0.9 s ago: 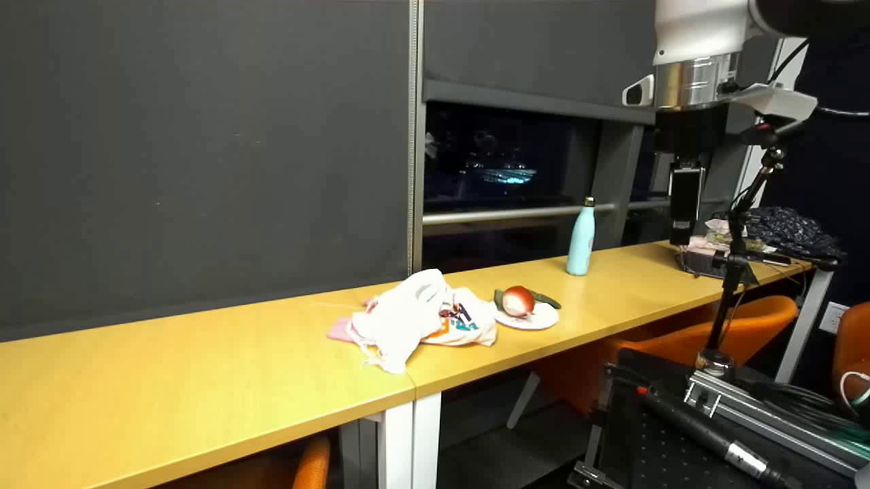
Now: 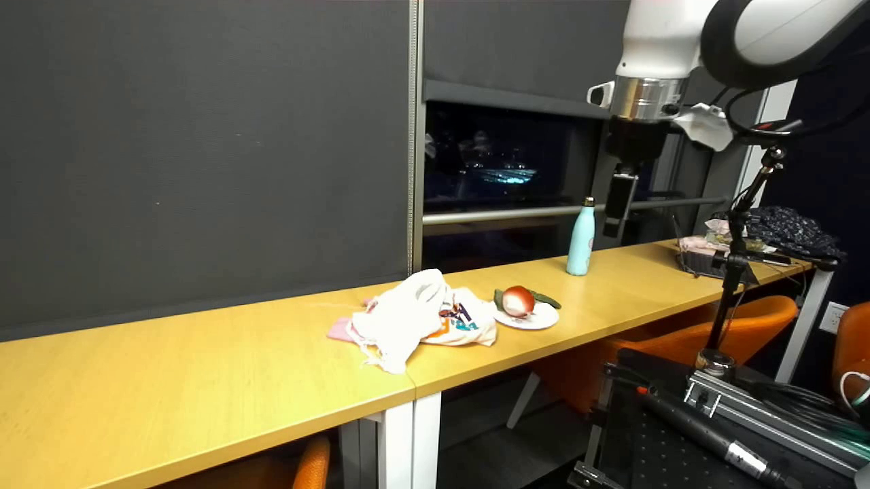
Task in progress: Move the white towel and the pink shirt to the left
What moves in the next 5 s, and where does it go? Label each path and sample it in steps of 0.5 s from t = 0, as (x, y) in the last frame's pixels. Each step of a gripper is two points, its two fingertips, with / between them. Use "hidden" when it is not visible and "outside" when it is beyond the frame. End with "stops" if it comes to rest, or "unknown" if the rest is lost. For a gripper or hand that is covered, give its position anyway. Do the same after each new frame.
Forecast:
white towel: (402, 316) (402, 316) (402, 316) (402, 316) (402, 316) (402, 318) (402, 319) (399, 304) (377, 268) (328, 240) (293, 294)
gripper: (622, 212)/(613, 234) (531, 209)/(515, 227) (467, 235)/(450, 251) (425, 257)/(407, 272) (422, 270)/(406, 285) (430, 283)/(417, 301) (425, 289)/(415, 306) (418, 284)/(415, 288) (398, 225)/(395, 228) (336, 187)/(333, 190) (308, 246)/(304, 249)

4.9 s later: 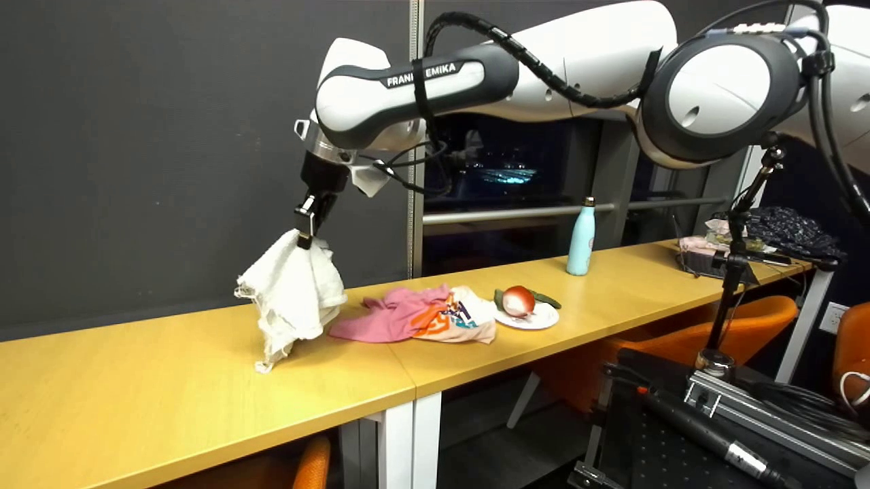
white towel: (292, 291) (297, 318) (300, 342) stops
pink shirt: (390, 316) (390, 316) (390, 316) (390, 316) (389, 316) (387, 314) (381, 302) (371, 259) (339, 225) (275, 231) (244, 283)
gripper: (307, 239)/(304, 242) (315, 237)/(305, 247) (362, 218)/(348, 230) (395, 272)/(385, 286) (421, 297)/(412, 318) (413, 301)/(405, 316) (404, 288)/(402, 291) (398, 231)/(396, 233) (365, 182)/(363, 185) (301, 187)/(299, 190) (271, 214)/(269, 217)

